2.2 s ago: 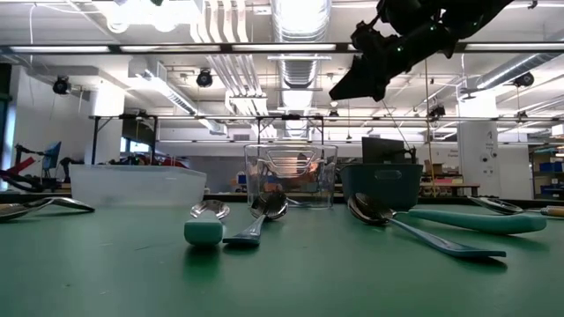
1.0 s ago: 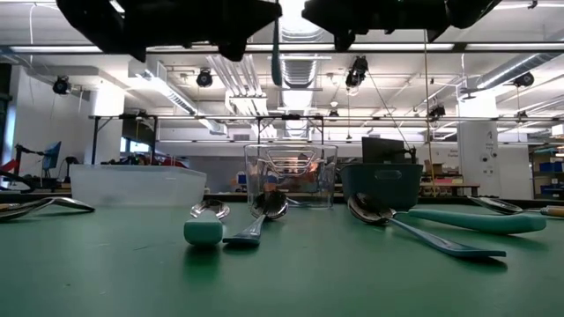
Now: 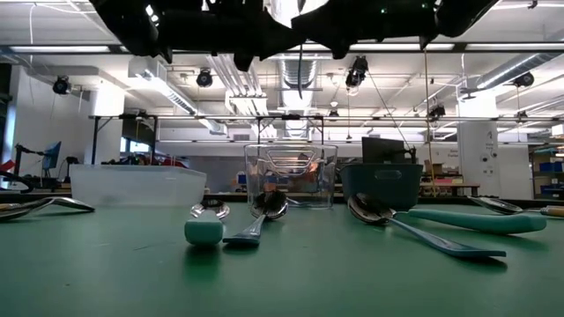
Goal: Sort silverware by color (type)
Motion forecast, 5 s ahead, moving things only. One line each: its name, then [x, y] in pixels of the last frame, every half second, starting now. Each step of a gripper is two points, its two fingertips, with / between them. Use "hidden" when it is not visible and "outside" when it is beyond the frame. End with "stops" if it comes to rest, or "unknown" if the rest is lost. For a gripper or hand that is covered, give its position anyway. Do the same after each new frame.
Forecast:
blue-handled spoon: [300, 42] [300, 42] [300, 39] [279, 40] [262, 65] [264, 100] [272, 136] [288, 154] [289, 157] [290, 176] [290, 176]
robot's left gripper: [303, 37]/[303, 37] [302, 38]/[303, 35] [284, 53]/[289, 47] [228, 33]/[233, 27] [201, 23]/[205, 16] [194, 24]/[197, 18] stops
robot's right gripper: [290, 23]/[291, 28] [287, 28]/[288, 28] [286, 27]/[286, 27] [265, 32]/[265, 32] [252, 65]/[252, 65] [254, 102]/[254, 102] [264, 140]/[264, 140] [280, 159]/[280, 159] [281, 162]/[281, 162] [282, 180]/[282, 180] [282, 180]/[282, 180]

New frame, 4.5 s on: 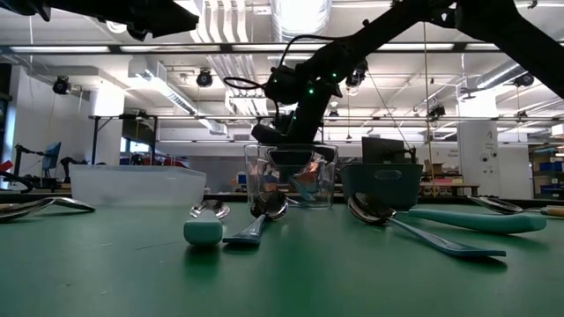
blue-handled spoon: [290, 176] [290, 176] [290, 176] [290, 176] [290, 176] [288, 180] [288, 180] [288, 180] [290, 197] stops
robot's right gripper: [282, 180]/[282, 180] [282, 180]/[282, 180] [282, 181]/[282, 181] [281, 181]/[281, 181] [281, 181]/[281, 181] [280, 189]/[281, 189] [280, 187]/[280, 187] [280, 187]/[280, 187] [279, 187]/[281, 187] [278, 184]/[280, 184] [273, 142]/[275, 143]

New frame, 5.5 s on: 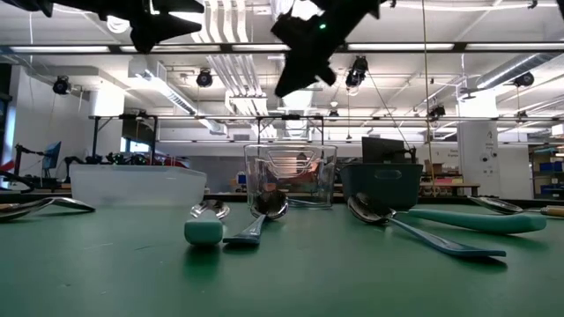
wooden-handled fork: [538, 210] [538, 210] [538, 210] [538, 210] [538, 210] [538, 210] [538, 210] [538, 210] [538, 210] [534, 207] [527, 193]
robot's left gripper: [201, 27]/[203, 12] [230, 35]/[232, 17] [255, 33]/[258, 15] [262, 22]/[265, 8] [257, 29]/[263, 23] [255, 31]/[262, 26] stops
robot's right gripper: [276, 95]/[277, 96] [318, 89]/[319, 90] [355, 94]/[355, 96] [428, 136]/[429, 136] [526, 177]/[527, 177] outside [558, 194]/[558, 191] outside outside outside [549, 199]/[549, 198]

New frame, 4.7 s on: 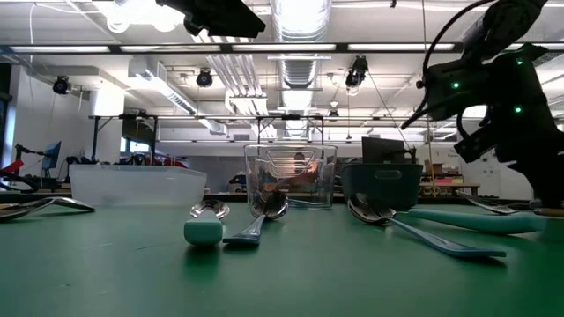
wooden-handled fork: [533, 206] [506, 177] [437, 129] [368, 87] [339, 68] [310, 83] [289, 90] [283, 91] [287, 93] [293, 97] [307, 104]
robot's left gripper: [255, 33]/[261, 28] [255, 33]/[261, 29] [255, 34]/[260, 34] [240, 32]/[248, 38] [235, 16]/[241, 19] [222, 19]/[228, 23] [220, 26]/[224, 29] [196, 0]/outside outside stops
robot's right gripper: [561, 213]/[561, 212] [523, 186]/[523, 186] [431, 134]/[432, 135] [351, 81]/[352, 83] [334, 70]/[336, 72] [307, 86]/[309, 87] [287, 92]/[289, 93] [281, 93]/[283, 94] [286, 96]/[288, 97] [291, 100]/[293, 101] [303, 107]/[305, 108]

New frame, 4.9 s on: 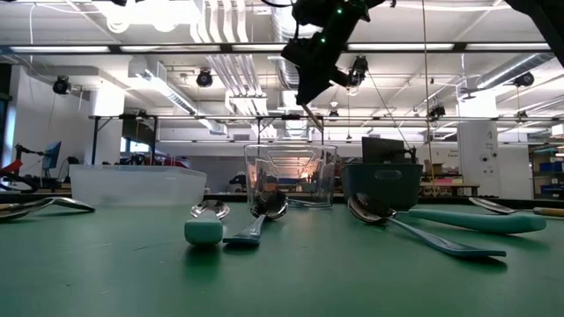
wooden-handled fork: [300, 101] [332, 113] [359, 137] [369, 151] [368, 158] [371, 159] [375, 160] [379, 171] [375, 176] stops
robot's right gripper: [299, 105]/[301, 105] [332, 118]/[333, 118] [363, 143]/[365, 142] [371, 156]/[373, 155] [365, 161]/[368, 160] [370, 162]/[373, 162] [372, 164]/[374, 163] [378, 175]/[380, 175] [373, 180]/[376, 179] stops

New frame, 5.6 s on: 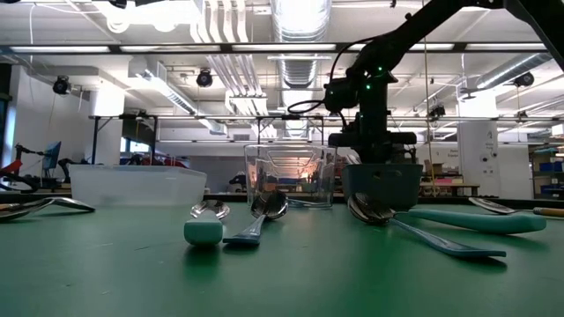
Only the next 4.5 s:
robot's left gripper: outside outside outside outside outside outside outside outside [195, 32]/[199, 17] [222, 49]/[227, 27]
robot's right gripper: [370, 180]/[373, 179] [371, 180]/[374, 180] [379, 188]/[382, 187] [377, 188]/[380, 187] [376, 188]/[379, 187] [373, 187]/[377, 187] [369, 186]/[378, 186] [349, 143]/[355, 143] [333, 100]/[337, 101] [336, 94]/[339, 96]

